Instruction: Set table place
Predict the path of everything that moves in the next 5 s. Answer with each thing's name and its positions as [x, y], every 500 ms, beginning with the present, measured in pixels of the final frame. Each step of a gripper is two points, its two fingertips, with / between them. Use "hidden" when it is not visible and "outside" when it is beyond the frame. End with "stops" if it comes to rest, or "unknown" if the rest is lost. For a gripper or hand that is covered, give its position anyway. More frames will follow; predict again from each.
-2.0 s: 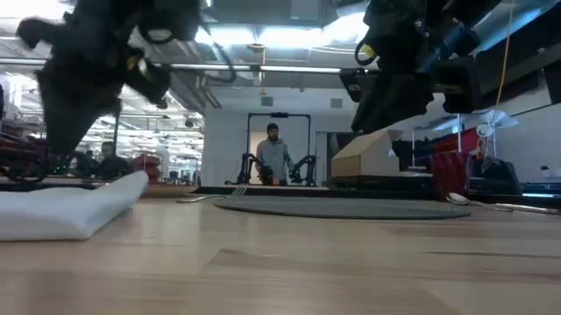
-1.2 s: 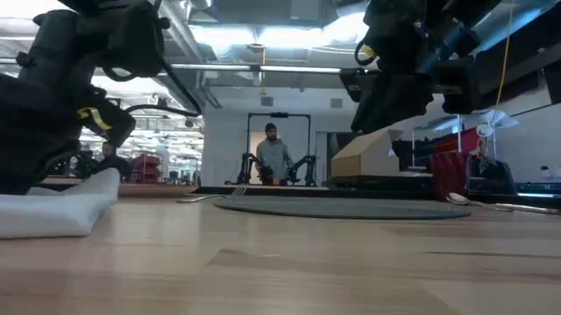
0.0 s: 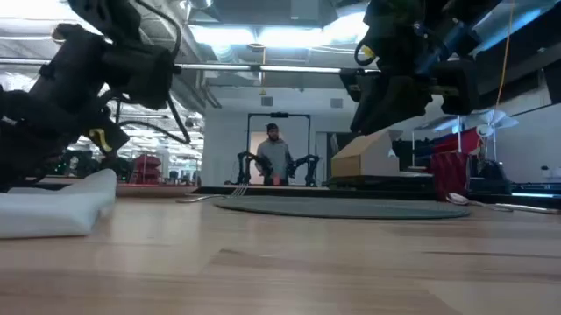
white folded napkin: [51, 209] [50, 209] [50, 208] [50, 208] [51, 208] [55, 207] [56, 207] [55, 207] [53, 201] [50, 199] [49, 198]
left gripper: [0, 194]/[0, 193] [0, 193]/[0, 192] [0, 192]/[0, 191] [0, 194]/[0, 192] [6, 195]/[7, 193] [35, 194]/[42, 193] [32, 191]/[42, 194] [20, 188]/[34, 194] [11, 180]/[19, 182] [3, 174]/[7, 176] [0, 171]/[2, 173]

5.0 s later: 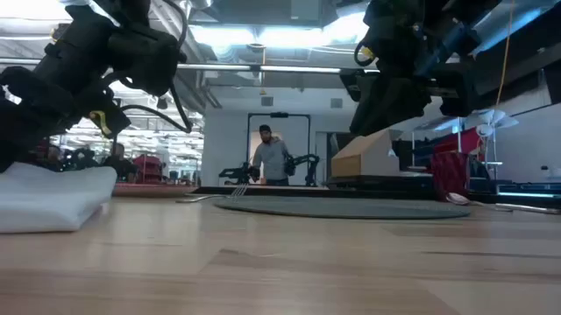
left gripper: [0, 171]/[2, 173] [0, 166]/[0, 167] [0, 162]/[0, 164] [0, 182]/[0, 184] [0, 187]/[0, 189] [0, 184]/[0, 190] [0, 180]/[6, 187] [29, 177]/[39, 179] [70, 173]/[79, 173] [111, 168]/[119, 167] [153, 163]/[159, 161]
right gripper: [351, 133]/[363, 136] [351, 133]/[363, 136] [351, 133]/[363, 136] [351, 133]/[363, 136] [351, 133]/[363, 136] [351, 133]/[363, 136] [351, 133]/[363, 136] [351, 133]/[363, 136] [347, 135]/[357, 140] [342, 138]/[350, 143] [338, 140]/[342, 147]

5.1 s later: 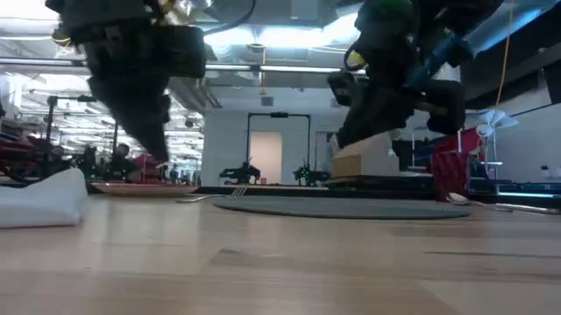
white folded napkin: [42, 203] [42, 203] [42, 203] [42, 203] [47, 201] [68, 201] [76, 201] stops
left gripper: [161, 162]/[167, 160] [108, 162]/[112, 161] [54, 162]/[56, 161] [0, 162]/[0, 162] [0, 192]/[2, 192] [42, 192]/[60, 192] [116, 174]/[126, 173] [124, 202]/[131, 199] [135, 174]/[142, 172] [188, 159]/[194, 158] [152, 165]/[158, 165]
right gripper: [337, 141]/[341, 148] [349, 129]/[354, 135] [361, 118]/[366, 123] [373, 107]/[379, 110] stops

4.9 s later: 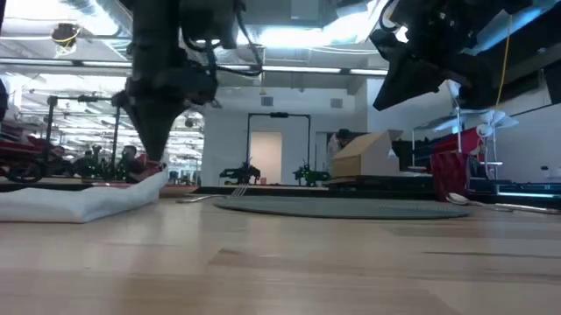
left gripper: [153, 162]/[159, 162] [149, 177]/[156, 177] [154, 178]/[162, 177] [167, 168]/[173, 167] [190, 158]/[196, 157] [211, 164]/[219, 163] [205, 187]/[217, 186] [210, 187]/[219, 186] [214, 187]/[221, 186] [216, 186]/[222, 185] [210, 185]/[218, 185]

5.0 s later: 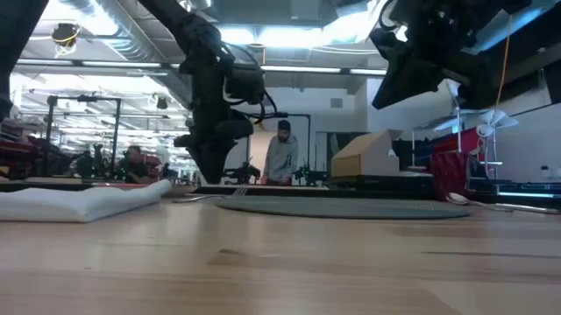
metal fork: [210, 196] [210, 196] [210, 194] [207, 183] [221, 155] [216, 172] [207, 193] [205, 194] stops
round gray placemat: [342, 207] [342, 207] [346, 208] [358, 209] [366, 209] stops
left gripper: [210, 185]/[218, 185] [213, 188]/[224, 187] [212, 197]/[222, 196] [216, 181]/[223, 180] [222, 149]/[228, 148] [230, 124]/[236, 124] [216, 141]/[223, 141] [202, 184]/[213, 181] [205, 190]/[218, 187] [206, 188]/[218, 185] [203, 195]/[214, 194]

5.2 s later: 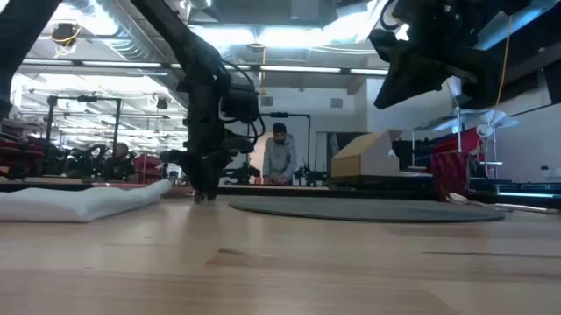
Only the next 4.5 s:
white folded napkin: [77, 202] [65, 199] [63, 201] stops
metal fork: [202, 195] [160, 172] [134, 113] [73, 90] [38, 113] [41, 154] [44, 170] [47, 187] [52, 191] [58, 191]
left gripper: [201, 199]/[211, 199] [172, 178]/[177, 178] [151, 125]/[157, 125] [89, 106]/[96, 106] [53, 128]/[61, 128] [60, 165]/[69, 165] [56, 179]/[65, 180] [50, 191]/[58, 193] [52, 190]/[67, 197] [124, 169]/[136, 170]
right gripper: [373, 105]/[380, 109] [374, 106]/[380, 110] [374, 106]/[380, 110] [371, 103]/[376, 107] [367, 99]/[372, 103] stops

